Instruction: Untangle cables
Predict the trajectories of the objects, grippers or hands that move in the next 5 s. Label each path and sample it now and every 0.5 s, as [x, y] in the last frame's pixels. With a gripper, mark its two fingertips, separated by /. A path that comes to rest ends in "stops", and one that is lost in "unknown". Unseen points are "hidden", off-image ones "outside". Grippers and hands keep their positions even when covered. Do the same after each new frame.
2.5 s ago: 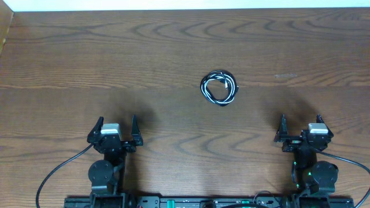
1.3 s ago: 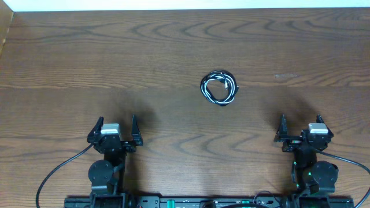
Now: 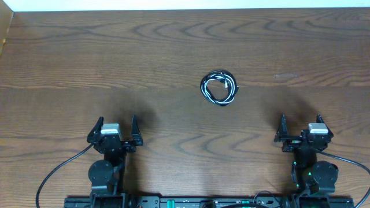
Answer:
robot's left gripper: [103, 117]/[134, 117] [103, 117]/[134, 117] [103, 117]/[134, 117] [103, 117]/[134, 117] [103, 117]/[134, 117] [104, 119]/[135, 119] [95, 114]/[129, 116] [92, 102]/[129, 106] [106, 90]/[142, 100] [129, 88]/[147, 96] [135, 71]/[156, 77]
robot's right gripper: [282, 115]/[315, 115] [282, 115]/[315, 115] [282, 115]/[315, 115] [282, 115]/[315, 115] [282, 115]/[315, 115] [282, 115]/[315, 115] [279, 113]/[313, 111] [300, 118]/[342, 115] [295, 79]/[335, 78] [285, 73]/[316, 71] [275, 73]/[306, 72]

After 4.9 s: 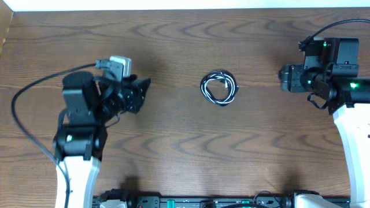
robot's left gripper: [138, 74]/[149, 78] [139, 71]/[163, 76] [136, 69]/[162, 72] [163, 76]/[190, 82] [192, 80]/[214, 89] [198, 86]/[218, 93] [201, 86]/[223, 93] [198, 87]/[220, 92] [197, 85]/[218, 88] [199, 83]/[216, 85] [195, 81]/[214, 83]
robot's right gripper: [277, 73]/[305, 72] [270, 74]/[300, 72] [266, 74]/[295, 72] [275, 72]/[304, 74] [282, 74]/[310, 81] [287, 77]/[313, 85] [289, 80]/[315, 90] [289, 84]/[315, 94] [289, 87]/[315, 97] [289, 91]/[315, 100] [289, 94]/[315, 104]

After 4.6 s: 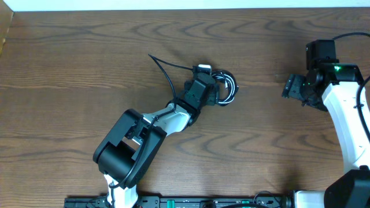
white cable: [219, 88] [219, 88] [222, 89] [227, 91] [226, 85] [227, 82] [228, 84] [225, 86] [225, 84] [219, 87] [190, 80]
black cable: [220, 88] [220, 88] [223, 89] [227, 91] [226, 84] [227, 81] [227, 81] [223, 83] [223, 81] [223, 89] [221, 90]
black cable: [220, 87] [220, 87] [223, 89] [227, 90] [226, 83] [227, 79] [227, 79] [223, 80] [223, 80] [215, 83] [182, 75]
robot's left gripper: [198, 83]/[217, 86] [196, 81]/[215, 83] [203, 84]/[219, 87] [211, 86]/[212, 86] [214, 64]/[214, 64] [217, 63]/[218, 63] [226, 62]/[227, 63] [225, 65]/[226, 65] [225, 65]/[226, 65] [209, 63]/[210, 63] [162, 56]/[163, 56]
robot's right gripper: [289, 93]/[315, 102] [288, 94]/[315, 104] [286, 94]/[312, 104] [286, 95]/[312, 105] [271, 95]/[300, 101] [255, 96]/[279, 100] [239, 98]/[257, 99] [220, 100]/[232, 95] [222, 96]/[222, 96] [245, 102]/[245, 102] [280, 114]/[280, 114]

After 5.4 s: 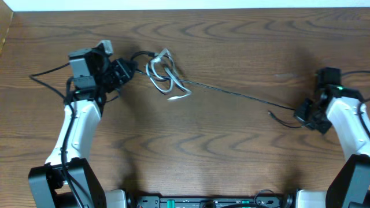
white cable: [166, 75] [158, 78] [191, 68] [212, 79] [218, 82] [220, 82] [216, 83] [237, 93] [250, 97] [264, 94] [283, 95]
black cable: [220, 90] [222, 90] [236, 85] [254, 95] [258, 100] [258, 100] [258, 100] [260, 105] [256, 108] [228, 110] [204, 109]
black cable: [155, 69] [155, 73] [185, 66] [206, 67] [210, 70] [211, 71] [211, 73] [214, 81] [207, 84] [187, 84] [178, 87]
robot's left gripper: [135, 62]/[136, 61] [137, 66]/[138, 65] [189, 54]/[189, 54] [215, 50]/[216, 50] [219, 53]/[220, 54] [219, 54]/[220, 55] [219, 54]/[220, 55] [210, 66]/[211, 66] [184, 76]/[185, 76] [143, 73]/[144, 73] [120, 76]/[121, 75]
robot's right gripper: [304, 123]/[304, 123] [299, 114]/[309, 121] [263, 100]/[275, 102] [248, 96]/[257, 93] [228, 85]/[239, 79] [226, 83]/[238, 78] [219, 83]/[220, 83] [258, 98]/[258, 98] [275, 102]/[275, 102] [320, 93]/[320, 93] [362, 108]/[362, 108]

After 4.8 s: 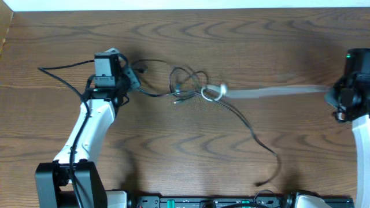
white cable: [272, 92] [296, 99] [286, 97] [270, 89] [254, 85] [242, 94] stops
black cable: [211, 111] [196, 107] [203, 108] [214, 110] [224, 113] [230, 117] [229, 117] [229, 118] stops
black cable: [174, 83] [182, 91] [188, 91] [198, 91] [207, 92] [211, 94] [211, 95] [210, 97] [210, 98] stops
robot's left gripper: [129, 74]/[130, 74] [120, 77]/[121, 76] [137, 76]/[138, 76] [172, 80]/[173, 80] [201, 85]/[203, 86] [207, 89]/[208, 89] [205, 94]/[206, 94] [200, 94]/[211, 95] [198, 95]/[209, 97] [191, 101]/[203, 102] [181, 103]/[193, 103]
robot's right gripper: [348, 100]/[348, 100] [360, 107]/[360, 107] [341, 95]/[341, 95] [303, 75]/[303, 75] [257, 76]/[269, 77] [250, 87]/[279, 91] [253, 95]/[281, 105] [253, 95]/[281, 104] [252, 96]/[280, 106] [248, 106]/[274, 116] [237, 108]/[257, 115]

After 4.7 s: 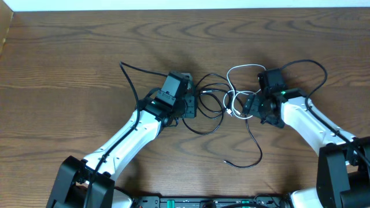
white cable: [243, 94] [242, 94] [240, 94] [249, 88] [257, 81] [251, 89] [246, 96] [242, 108] [240, 113] stops
robot's left gripper: [185, 103]/[197, 104] [180, 105]/[192, 105] [181, 106]/[192, 106] [181, 106]/[193, 106] [182, 104]/[194, 105] [181, 102]/[193, 102] [180, 100]/[190, 100] stops
robot's right gripper: [246, 109]/[269, 119] [233, 105]/[254, 112] [243, 107]/[243, 107] [254, 65]/[254, 65] [283, 42]/[283, 42] [273, 76]/[273, 76] [253, 86]/[253, 86] [253, 112]/[253, 112] [233, 105]/[263, 105] [238, 87]/[266, 88] [239, 90]/[258, 91]

